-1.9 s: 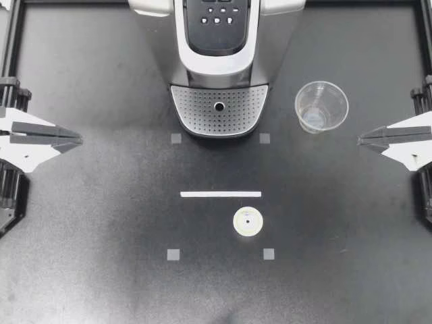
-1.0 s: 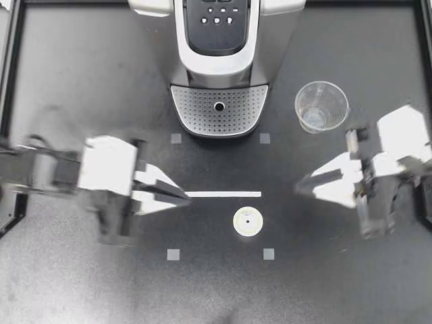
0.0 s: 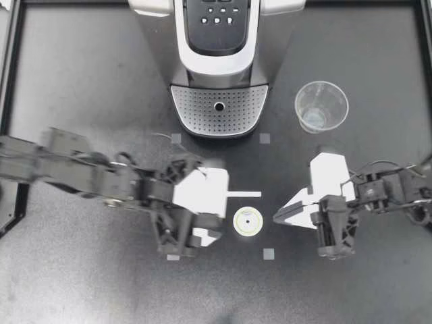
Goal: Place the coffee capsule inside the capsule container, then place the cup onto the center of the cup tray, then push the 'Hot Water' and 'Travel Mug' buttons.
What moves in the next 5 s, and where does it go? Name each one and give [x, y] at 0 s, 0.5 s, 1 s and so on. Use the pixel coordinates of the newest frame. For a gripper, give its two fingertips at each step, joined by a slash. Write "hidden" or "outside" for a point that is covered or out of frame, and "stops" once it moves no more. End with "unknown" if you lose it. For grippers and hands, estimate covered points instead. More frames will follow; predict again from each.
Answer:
white coffee capsule: [248, 221] [248, 221] [248, 221] hidden hidden hidden [234, 215] [218, 212] [207, 210] stops
robot's left gripper: [227, 196]/[222, 242] [241, 199]/[235, 244] [249, 201]/[243, 246] [254, 200]/[248, 244] [258, 201]/[252, 245] [257, 205]/[253, 240] [254, 207]/[250, 236] [220, 201]/[217, 232] [212, 197]/[210, 229] stops
robot's right gripper: [277, 218]/[277, 216] [267, 221]/[267, 219] [267, 222]/[267, 220] [265, 222]/[265, 220] [264, 222]/[264, 221] [264, 222]/[264, 221] [262, 221]/[261, 219] [258, 161]/[258, 159] [251, 91]/[251, 89] [246, 69]/[246, 67] [244, 58]/[244, 57]

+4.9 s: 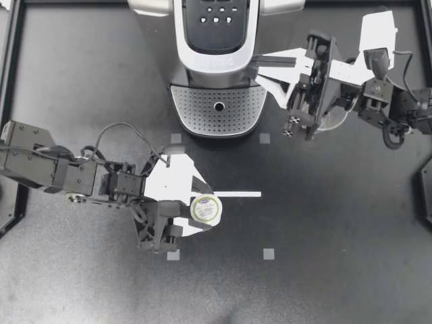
white coffee capsule: [206, 209] [206, 209] [207, 209] [208, 210] [209, 210] [211, 210] [214, 208] [218, 206] [211, 142] [215, 87] [216, 71]
coffee machine lid with silver handle: [216, 34] [216, 28] [216, 26] [216, 26] [216, 25] [216, 23] [216, 18] [216, 12] stops
robot's left gripper: [213, 197]/[210, 229] [214, 197]/[211, 229] [214, 198]/[211, 229] [216, 198]/[213, 229] [216, 198]/[213, 230] [218, 198]/[215, 229] [221, 196]/[218, 228] [226, 192]/[220, 225] [217, 122]/[209, 160] [219, 59]/[217, 100] [216, 51]/[216, 90]
robot's right gripper: [244, 59]/[245, 58] [256, 30]/[257, 28] [261, 21]/[262, 20] [258, 52]/[258, 50] [243, 36]/[244, 34] outside outside outside outside outside outside

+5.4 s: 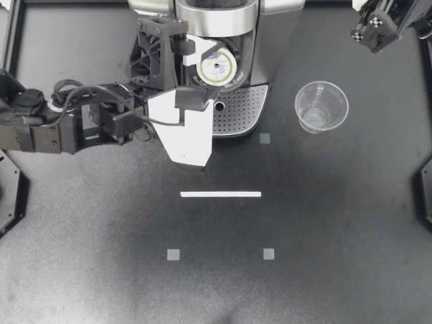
coffee machine lid with silver handle: [217, 14] [217, 14] [217, 14] [217, 14] [217, 14] [217, 16] [217, 21] [217, 24] [217, 26] [217, 29] [217, 33]
robot's left gripper: [221, 49]/[221, 86] [221, 39]/[221, 94] [215, 59]/[215, 115] [180, 135]/[180, 191] [160, 159]/[155, 212] [160, 156]/[155, 209] [160, 157]/[155, 209] [160, 157]/[155, 209] [159, 158]/[154, 209] [162, 159]/[157, 210] [164, 158]/[160, 209]
robot's right gripper: outside outside outside outside outside outside outside outside outside [243, 15]/[244, 13] [274, 12]/[274, 11]

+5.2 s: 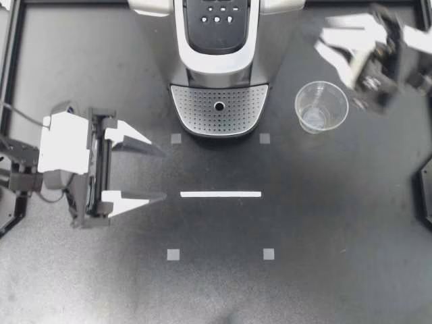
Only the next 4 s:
clear plastic cup: [321, 107] [321, 107] [321, 107] [321, 107] [321, 107] [322, 109] [311, 108] [268, 103] [234, 93]
robot's right gripper: [308, 37]/[308, 36] [356, 85]/[357, 85] [363, 103]/[368, 103] [352, 107]/[368, 107] [343, 106]/[360, 105] [344, 106]/[352, 106] [337, 101]/[340, 101] [288, 92]/[290, 92] [255, 81]/[257, 81]

